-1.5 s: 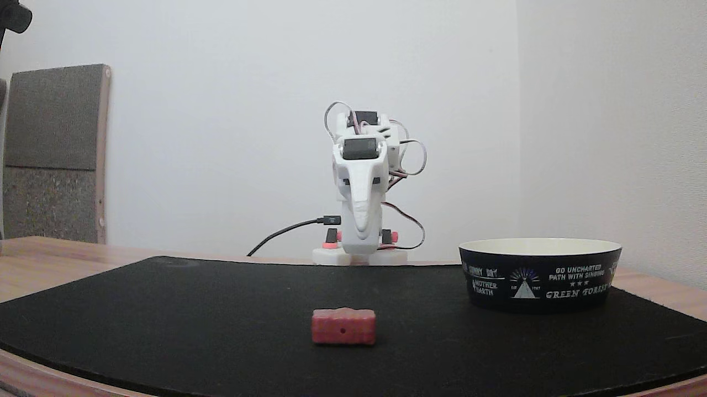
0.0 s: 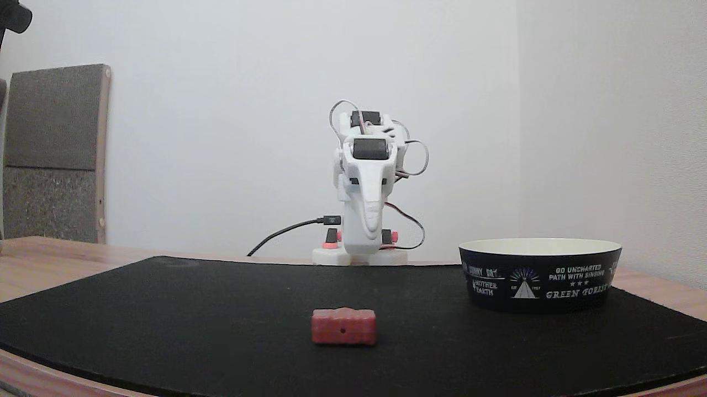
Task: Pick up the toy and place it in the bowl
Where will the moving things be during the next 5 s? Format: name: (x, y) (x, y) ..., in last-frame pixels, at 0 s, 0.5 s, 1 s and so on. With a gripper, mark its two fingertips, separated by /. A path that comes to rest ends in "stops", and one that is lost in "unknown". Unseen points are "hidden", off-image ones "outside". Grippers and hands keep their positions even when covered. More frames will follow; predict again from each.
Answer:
red toy block: (344, 326) (344, 326) (344, 326) (344, 326) (344, 326) (344, 326) (344, 326) (344, 326) (346, 321) (348, 315) (464, 228)
white robot gripper: (372, 230)/(372, 237) (370, 233)/(369, 237) (362, 184)/(362, 186) (369, 203)/(368, 207) (341, 252)/(341, 256) (304, 310)/(306, 313) (350, 312)/(336, 315) (336, 320)/(330, 316) (334, 326)/(330, 318) (331, 332)/(329, 319) (463, 238)/(445, 240)

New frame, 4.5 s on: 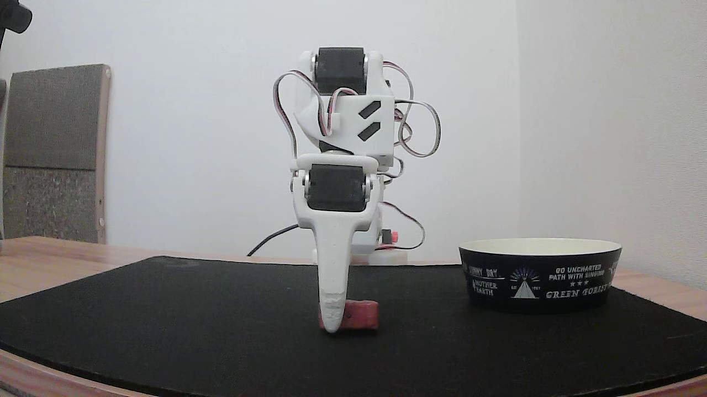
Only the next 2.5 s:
red toy block: (348, 315) (464, 228) (553, 195) hidden hidden hidden
white robot gripper: (331, 332)/(329, 319) (463, 238)/(445, 240) (555, 181)/(521, 206) (478, 155)/(454, 191) (376, 186)/(374, 205) (369, 234)/(368, 239)

